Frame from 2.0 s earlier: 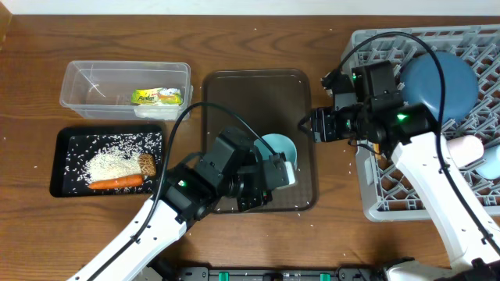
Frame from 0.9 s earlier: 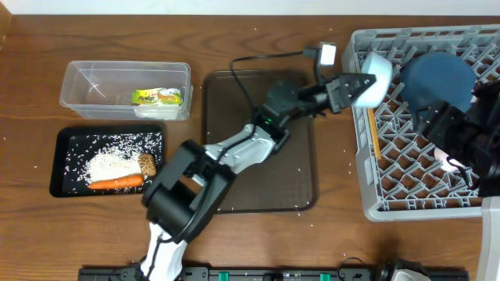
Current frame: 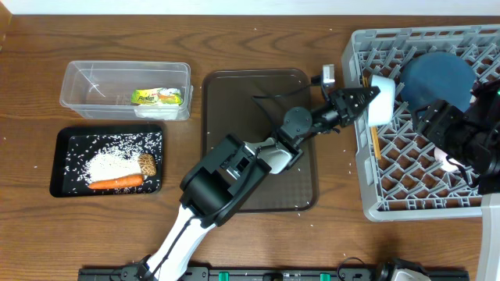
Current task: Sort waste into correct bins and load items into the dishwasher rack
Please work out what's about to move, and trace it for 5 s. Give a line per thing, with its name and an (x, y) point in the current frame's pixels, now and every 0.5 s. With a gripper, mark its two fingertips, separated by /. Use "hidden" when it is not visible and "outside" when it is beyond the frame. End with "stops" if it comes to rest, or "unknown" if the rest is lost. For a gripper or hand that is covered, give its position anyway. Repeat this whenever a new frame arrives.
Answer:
small light blue bowl: (380, 101) (379, 106) (372, 110) (372, 110) (372, 110) (372, 110) hidden hidden (372, 110) stops
robot's left gripper: (379, 88)/(379, 88) (379, 96)/(380, 91) (365, 97)/(366, 72) (348, 85)/(348, 61) (281, 92)/(303, 69) (151, 129)/(197, 117) (115, 152)/(165, 137) stops
robot's right gripper: (414, 111)/(440, 130) (413, 114)/(440, 133) (415, 114)/(443, 134) (416, 114)/(444, 135) (405, 109)/(438, 123) (318, 115)/(356, 95) (305, 127)/(340, 104) (317, 147)/(353, 116) (353, 145)/(402, 118) (338, 170)/(378, 150) (335, 174)/(375, 154)

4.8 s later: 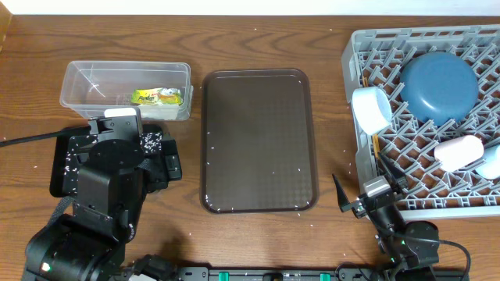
robot's left gripper: (113, 152)/(163, 137) (113, 152)/(163, 137) (113, 152)/(163, 137) (97, 157)/(141, 135) (118, 173)/(156, 161) (134, 177)/(170, 167) (144, 174)/(177, 165) (143, 166)/(176, 158) stops

